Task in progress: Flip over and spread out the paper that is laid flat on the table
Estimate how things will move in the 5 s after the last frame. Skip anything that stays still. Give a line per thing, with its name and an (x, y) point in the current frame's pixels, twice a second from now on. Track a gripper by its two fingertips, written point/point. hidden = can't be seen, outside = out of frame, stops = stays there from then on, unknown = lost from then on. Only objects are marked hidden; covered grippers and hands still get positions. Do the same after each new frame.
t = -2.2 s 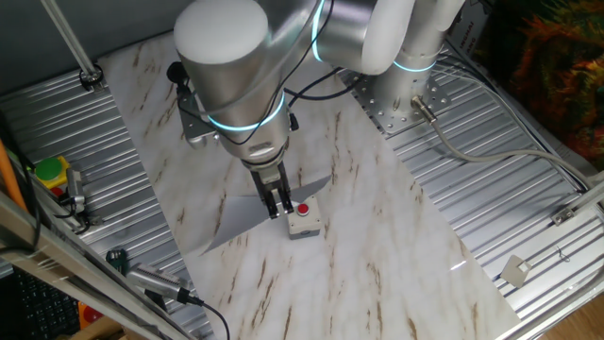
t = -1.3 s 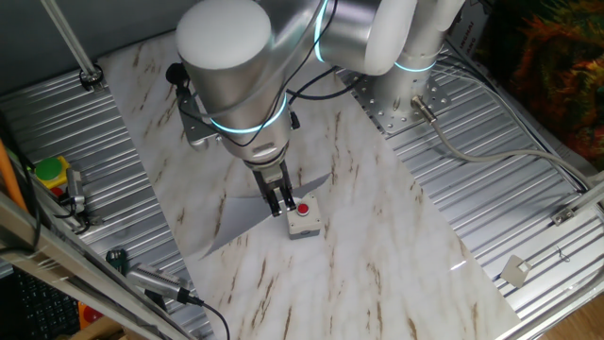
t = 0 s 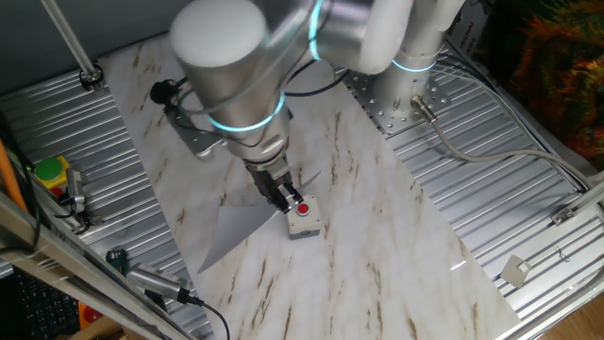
white sheet of paper: (253, 212) (248, 218) (251, 219) (255, 220) (264, 220) (269, 219) (272, 214) (273, 207) (274, 195) stops
gripper: (282, 204)/(282, 204) (281, 204)/(281, 204) (280, 202)/(280, 202) (279, 193)/(279, 193) (282, 183)/(282, 183) (284, 178)/(284, 178) (282, 167)/(282, 167) (277, 156)/(277, 156) (275, 139)/(275, 139) (275, 131)/(275, 131) (270, 131)/(270, 131)

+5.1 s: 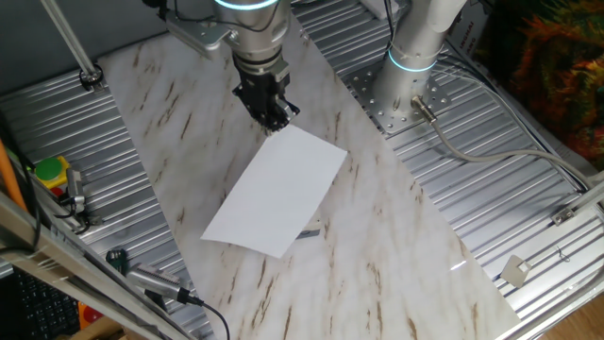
white sheet of paper: (276, 191) (275, 191) (273, 191) (270, 192) (268, 192) (267, 193) (266, 193) (265, 193) (264, 193) (264, 198) (263, 205)
gripper: (270, 131)/(270, 131) (268, 131)/(268, 131) (264, 133)/(264, 133) (261, 134)/(261, 134) (261, 134)/(261, 134) (261, 135)/(261, 135) (262, 134)/(262, 134) (261, 134)/(261, 134) (260, 134)/(260, 134) (256, 138)/(256, 138) (251, 145)/(251, 145)

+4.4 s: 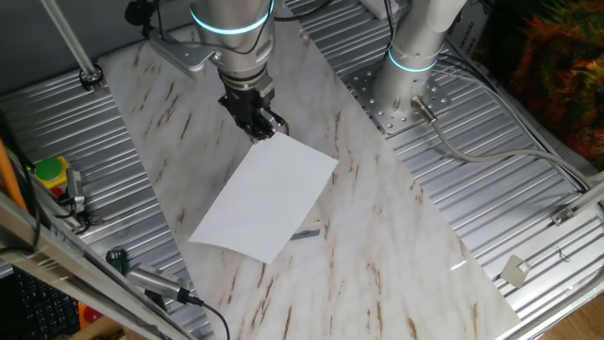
white sheet of paper: (264, 196) (263, 204) (263, 209) (262, 215) (261, 220) (262, 221) (263, 222) (262, 223) (261, 224) (260, 224) (257, 221)
gripper: (256, 138)/(256, 138) (251, 145)/(251, 145) (248, 151)/(248, 151) (247, 155)/(247, 155) stops

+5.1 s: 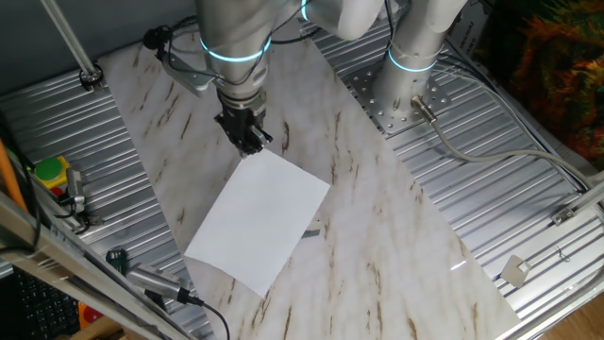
white sheet of paper: (257, 220) (243, 198) (232, 183) (225, 181) (225, 181) (225, 182) (226, 182) (232, 182) stops
gripper: (243, 151)/(243, 151) (230, 131)/(230, 131) (230, 126)/(230, 126) (232, 128)/(232, 128) stops

